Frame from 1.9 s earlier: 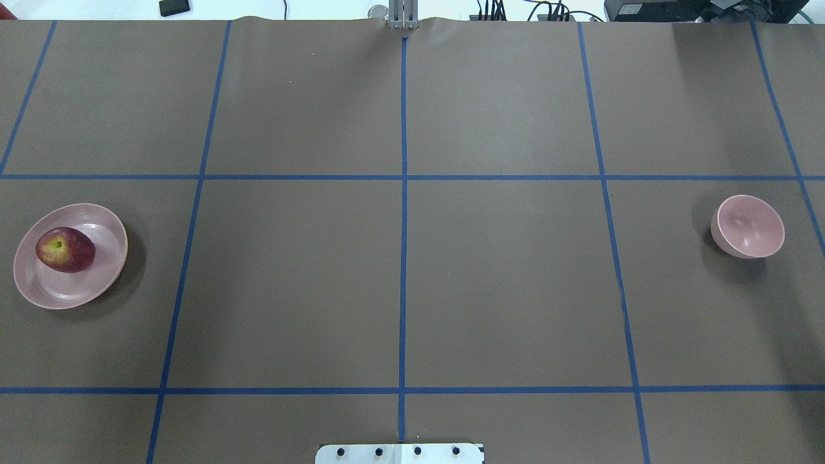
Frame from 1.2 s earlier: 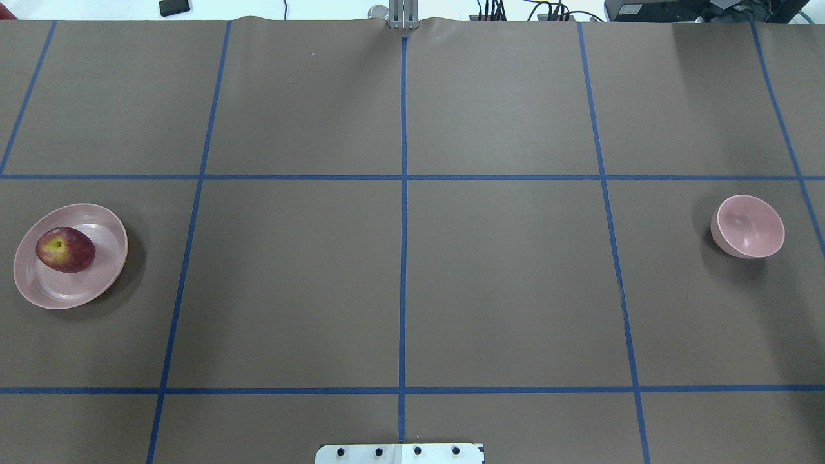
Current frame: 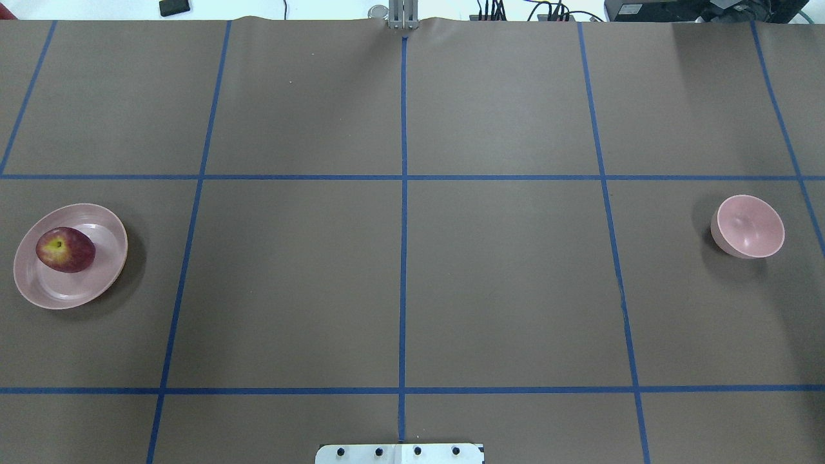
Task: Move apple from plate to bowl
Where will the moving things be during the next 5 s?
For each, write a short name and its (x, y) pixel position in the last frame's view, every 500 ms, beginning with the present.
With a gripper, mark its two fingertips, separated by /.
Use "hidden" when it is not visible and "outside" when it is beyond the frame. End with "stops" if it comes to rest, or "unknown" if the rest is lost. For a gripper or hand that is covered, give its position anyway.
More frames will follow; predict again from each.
pink bowl: (748, 227) (748, 227) (748, 227) (748, 227) (745, 227) (695, 219) (589, 197) (466, 192) (412, 198) (401, 191) (402, 191)
robot's right gripper: outside outside (776, 231)/(817, 224) (757, 235)/(797, 230) (749, 230)/(776, 229) (745, 228)/(747, 228) (654, 195)/(655, 195) (484, 198)/(486, 198) (444, 209)/(446, 210) (431, 200)/(433, 201) (429, 200)/(435, 203)

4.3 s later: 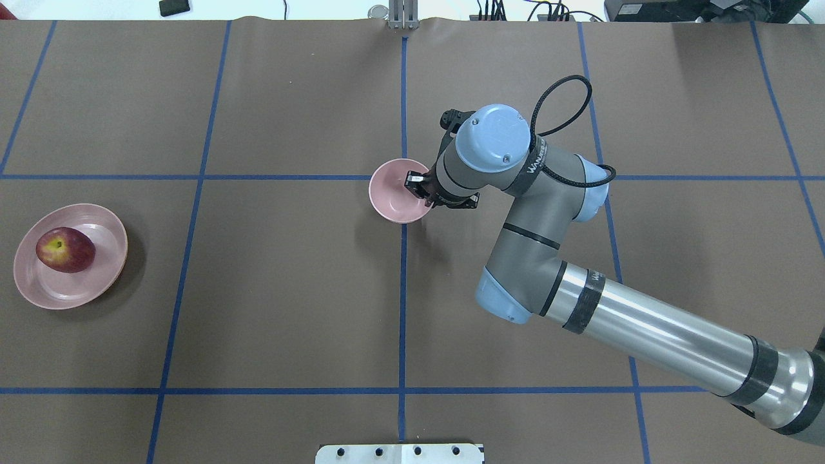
robot's left gripper: outside outside outside outside/(28, 236) (7, 247)/(57, 249) (32, 237)/(75, 242) (35, 235)/(79, 239) (28, 241)/(75, 244) (44, 249)/(93, 251) (46, 253)/(93, 254) (55, 255)/(97, 255)
robot's right gripper: (433, 202)/(435, 202) (431, 200)/(434, 201) (425, 189)/(452, 200) (523, 166)/(568, 187) (579, 183)/(625, 200) (587, 186)/(632, 202) (587, 186)/(633, 202) (587, 186)/(633, 202) (612, 182)/(658, 198) (639, 181)/(686, 197) (681, 175)/(728, 191)

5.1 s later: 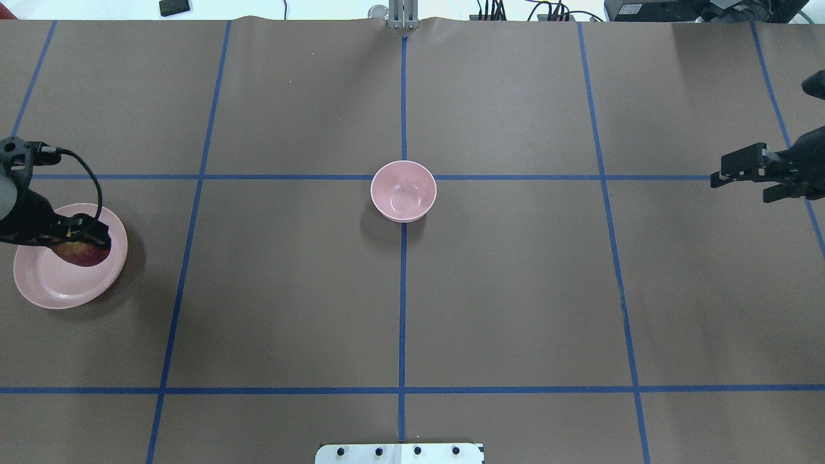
red apple: (81, 245) (203, 226) (310, 209) (391, 196) (393, 195) (400, 192) (404, 192) (406, 198) (399, 198) stops
robot's left gripper: (63, 246)/(107, 246) (166, 209)/(216, 205) (316, 204)/(362, 197) (369, 194)/(412, 188) (375, 192)/(417, 188) (380, 190)/(421, 186) (383, 190)/(423, 186) (381, 191)/(423, 187) (379, 190)/(426, 185) (299, 193)/(350, 190) (141, 194)/(196, 201)
robot's right gripper: (708, 181)/(757, 195) (774, 205)/(824, 212) (793, 216)/outside (794, 218)/outside (794, 219)/outside (794, 219)/outside (794, 220)/outside (795, 220)/outside (794, 219)/outside (792, 217)/outside (802, 211)/outside

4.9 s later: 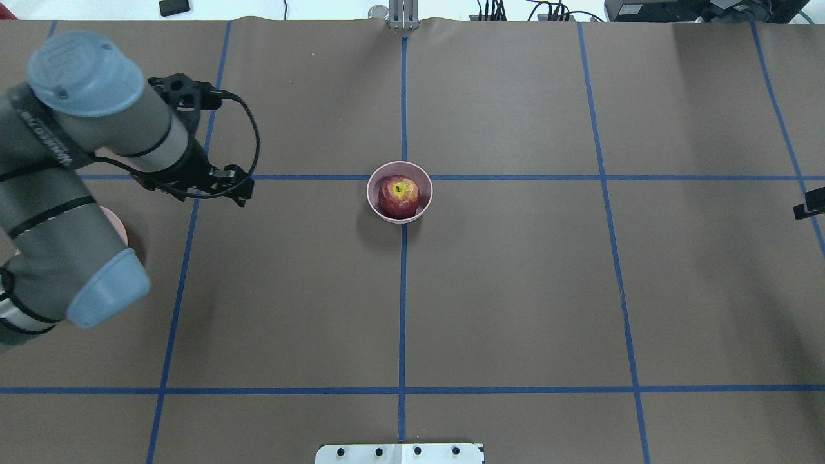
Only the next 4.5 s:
robot's left gripper: (184, 194)/(238, 199) outside/(45, 200) outside outside outside outside outside outside stops
robot's right gripper: (798, 214)/outside (824, 203)/outside outside outside outside outside outside outside outside outside

